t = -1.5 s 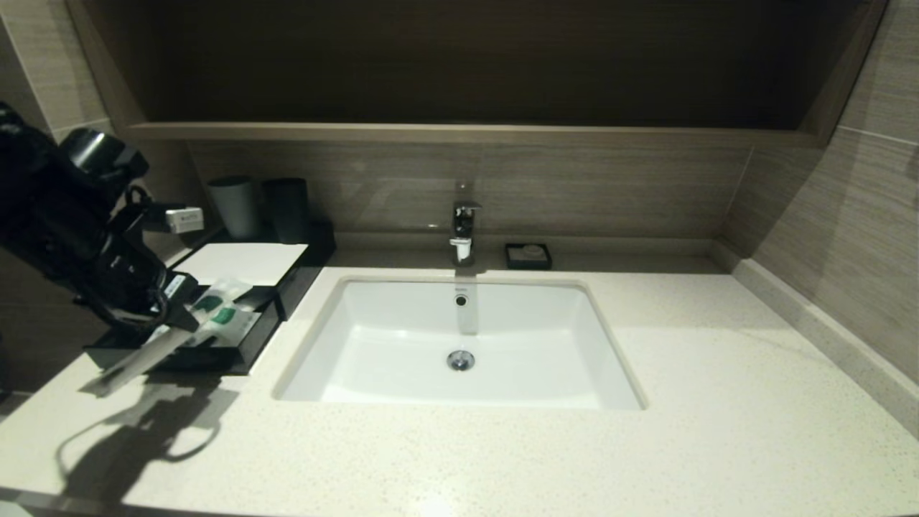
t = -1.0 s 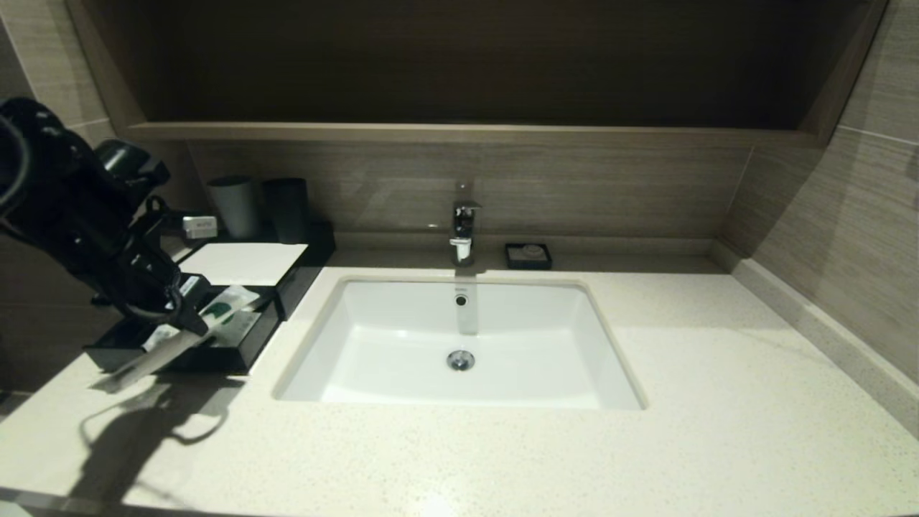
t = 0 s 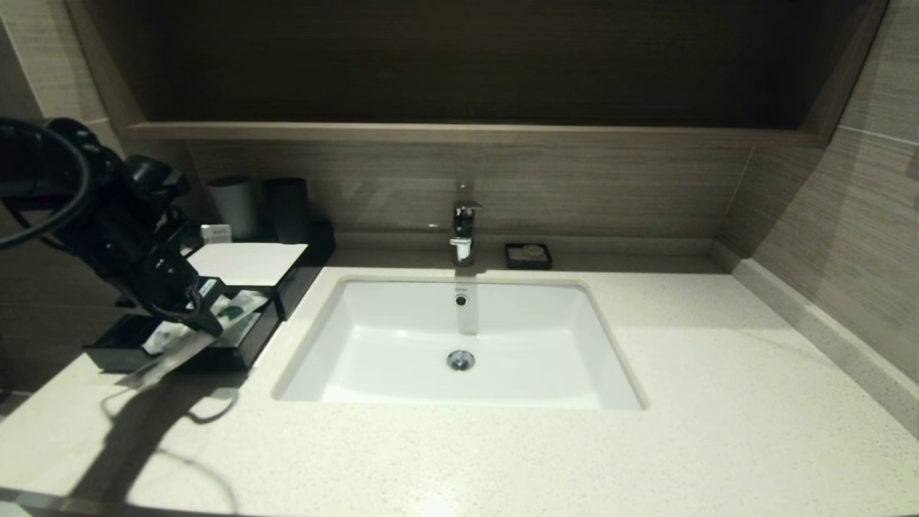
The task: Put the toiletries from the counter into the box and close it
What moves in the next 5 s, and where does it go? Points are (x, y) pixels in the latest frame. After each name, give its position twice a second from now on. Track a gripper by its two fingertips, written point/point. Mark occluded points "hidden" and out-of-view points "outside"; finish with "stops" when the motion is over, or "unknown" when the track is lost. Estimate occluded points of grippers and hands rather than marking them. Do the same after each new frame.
white toiletry packet with green label: (192, 343) (198, 342) (203, 340) (210, 338) (215, 333) (219, 328) stops
robot's left gripper: (239, 307)/(241, 308) (245, 308)/(247, 308) (251, 308)/(253, 308) (259, 296)/(261, 296) (267, 295)/(269, 295) (273, 289)/(274, 289) (276, 287)/(278, 286) (255, 286)/(288, 282) (229, 281)/(279, 274) (189, 269)/(251, 260) (188, 291)/(215, 289)

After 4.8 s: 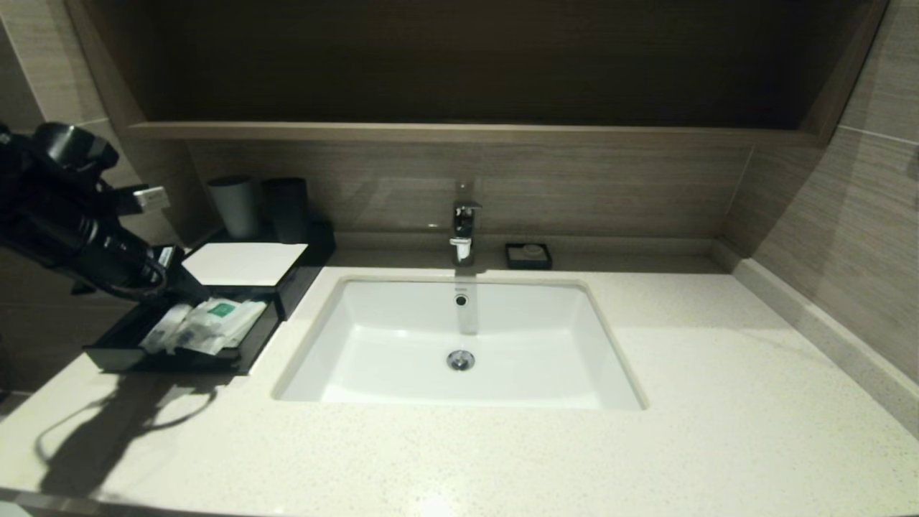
robot's left gripper: (189, 274)/(230, 269) (194, 306)/(196, 306) (201, 307)/(203, 307) (207, 316)/(209, 316) (211, 324)/(212, 324) (220, 331)/(222, 331) (225, 324)/(227, 324) (229, 324)/(231, 324) (235, 321)/(237, 321) (244, 316)/(245, 316) (248, 312)/(249, 312)

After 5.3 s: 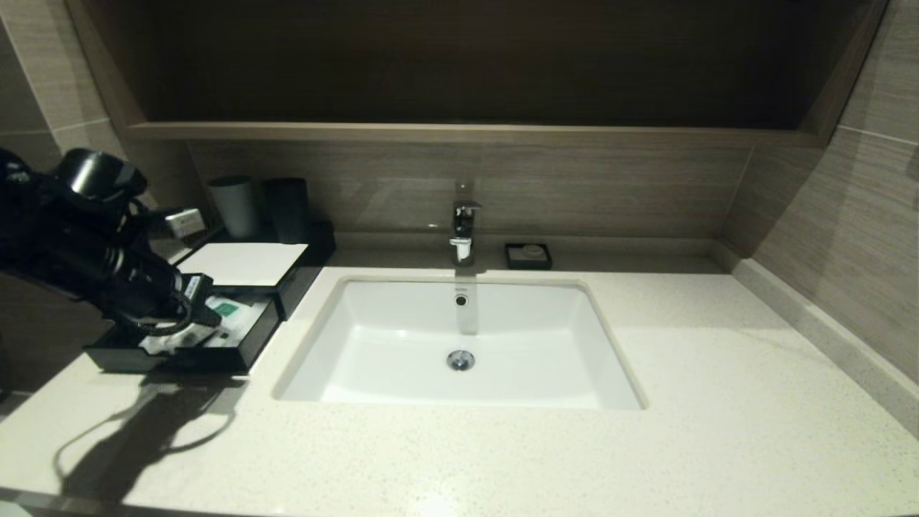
white toiletry packet with green label: (220, 323) (220, 323) (220, 323) (220, 323) (220, 323) (220, 323) (221, 322) (222, 321) (225, 316) (231, 312) (235, 305)
black box drawer: (194, 327) (194, 327) (194, 327) (194, 327) (194, 327) (195, 326) (196, 325) (198, 324) (202, 319) (207, 313) (213, 305)
robot's left gripper: (241, 298)/(242, 298) (218, 295)/(220, 295) (212, 322)/(214, 322) (213, 336)/(215, 336) (209, 347)/(210, 347) (218, 347)/(219, 347) (229, 336)/(231, 336) (234, 329)/(236, 329) (239, 321)/(240, 320) (244, 315)/(246, 315) (249, 307)/(251, 307)

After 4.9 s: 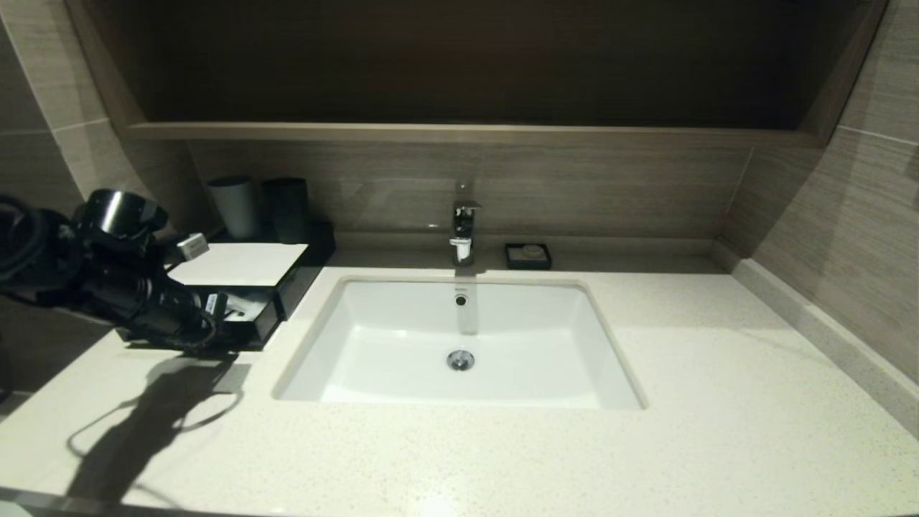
white toiletry packet with green label: (234, 306) (238, 302) (242, 298) (244, 294) (246, 292) hidden hidden hidden hidden hidden hidden
black box drawer: (213, 306) (217, 301) (221, 296) (224, 293) (226, 290) (228, 287) stops
robot's left gripper: (248, 307)/(250, 307) (253, 301)/(254, 301) (256, 297)/(258, 297) (258, 292)/(260, 292) (261, 289)/(262, 289) (262, 282)/(263, 282) (266, 280)/(268, 280) (268, 278)/(269, 277) (264, 282)/(266, 281) (247, 285)/(249, 285) (222, 279)/(224, 278)

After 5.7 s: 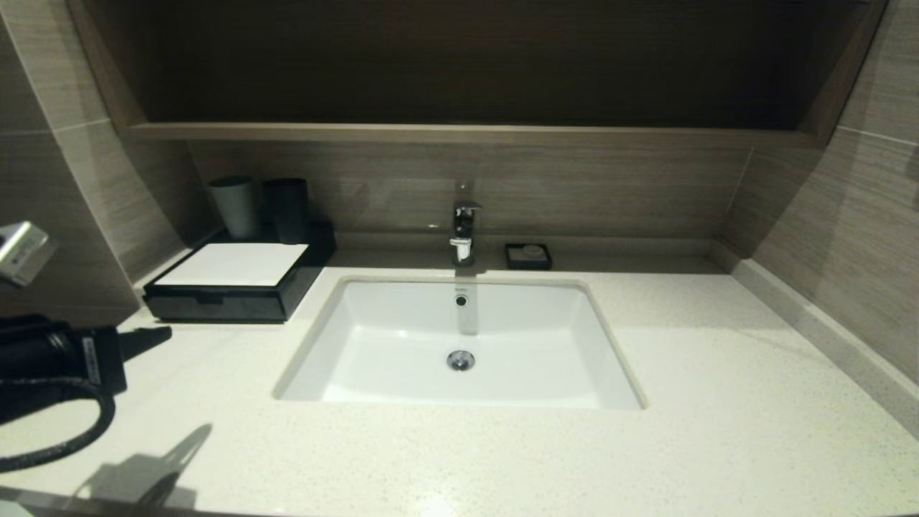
robot's left gripper: (185, 300)/(187, 300) (161, 319)/(163, 319) (120, 321)/(122, 322) (101, 345)/(103, 345) (72, 401)/(75, 402) (35, 444)/(38, 445) (17, 489)/(20, 490) (5, 513)/(8, 514) outside outside outside

